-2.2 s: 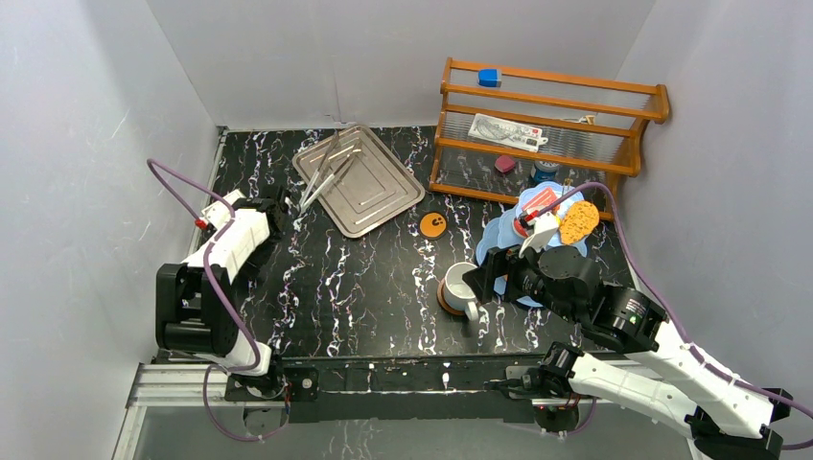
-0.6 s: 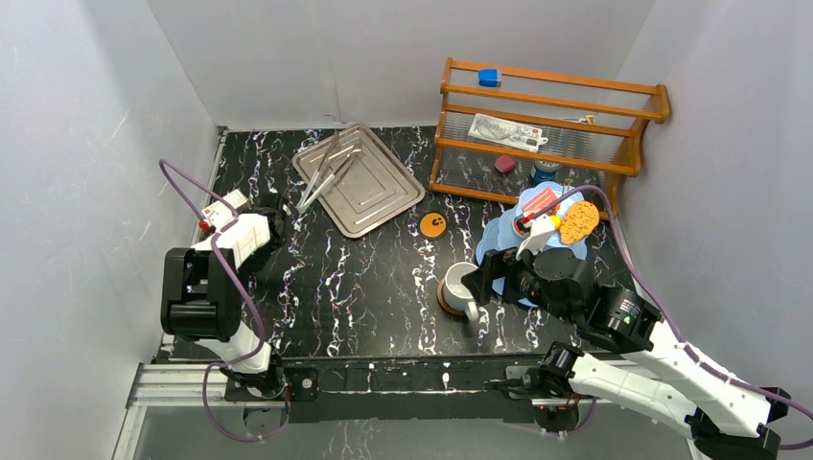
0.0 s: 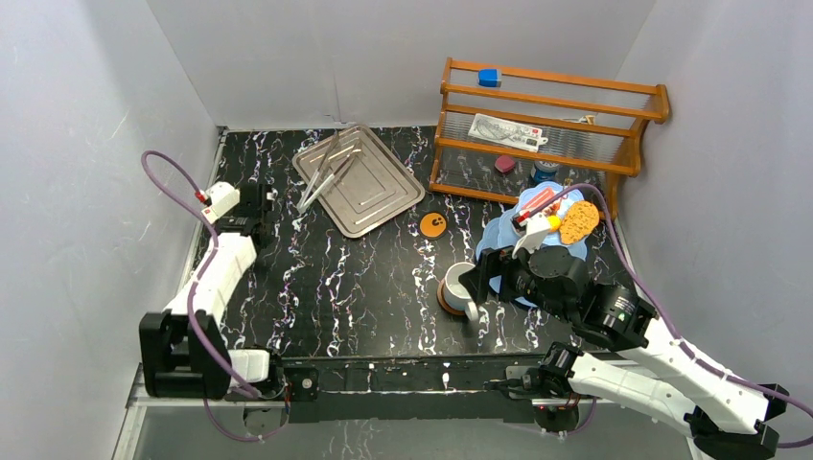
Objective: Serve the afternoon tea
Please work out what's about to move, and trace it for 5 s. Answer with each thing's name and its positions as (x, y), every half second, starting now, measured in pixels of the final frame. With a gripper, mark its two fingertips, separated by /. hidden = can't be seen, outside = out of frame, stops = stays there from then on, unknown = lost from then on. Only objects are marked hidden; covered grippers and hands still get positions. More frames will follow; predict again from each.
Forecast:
small blue-grey cup: hidden (306, 205) (369, 247) (387, 268) (385, 273) (380, 273) (383, 278) (385, 277) (393, 277) (396, 277) (395, 269)
robot's left gripper: (243, 244)/(246, 242) (299, 210)/(302, 210) (373, 241)/(375, 242) (379, 266)/(381, 267) (374, 278)/(376, 279) (374, 284)/(376, 286) (375, 295)/(377, 296) (375, 294)/(377, 296) (373, 292)/(380, 297) (379, 288)/(388, 297) (384, 284)/(386, 286)
robot's right gripper: (459, 276)/(493, 265) (458, 275)/(493, 264) (458, 271)/(493, 261) (457, 271)/(492, 261) (449, 274)/(484, 262) (443, 273)/(478, 261) (439, 270)/(474, 257) (441, 268)/(476, 256) stops

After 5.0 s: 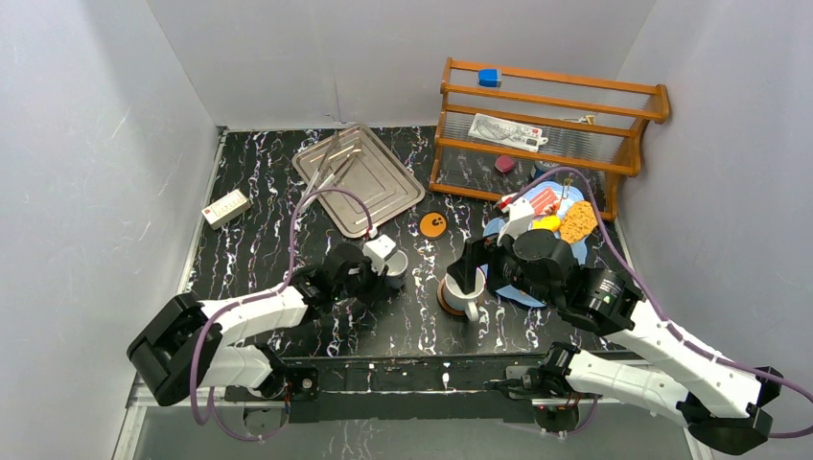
small blue-grey cup: (395, 268) (403, 244) (411, 221) (418, 213) (428, 209) (437, 209) (440, 214) stops
robot's left gripper: (384, 282)/(386, 284) (399, 236)/(401, 237) (400, 229)/(401, 230) (408, 229)/(410, 230) (416, 226)/(418, 227) (430, 223)/(432, 224) (430, 229)/(432, 230) stops
robot's right gripper: (448, 267)/(483, 254) (450, 264)/(486, 252) (455, 263)/(491, 251) (455, 261)/(491, 249) (456, 260)/(492, 248) stops

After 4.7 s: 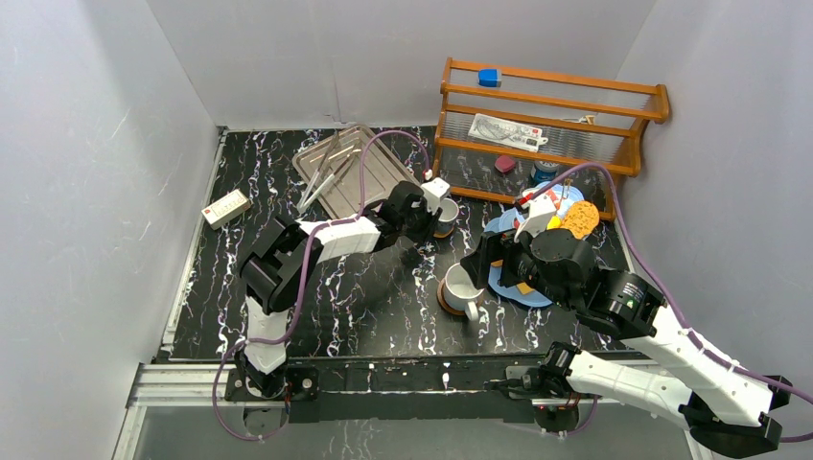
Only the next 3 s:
robot's left gripper: (429, 229)/(433, 232) (429, 228)/(432, 230) (427, 228)/(430, 231) (417, 225)/(431, 235) (398, 197)/(427, 212) (365, 200)/(397, 213) (353, 240)/(384, 247)

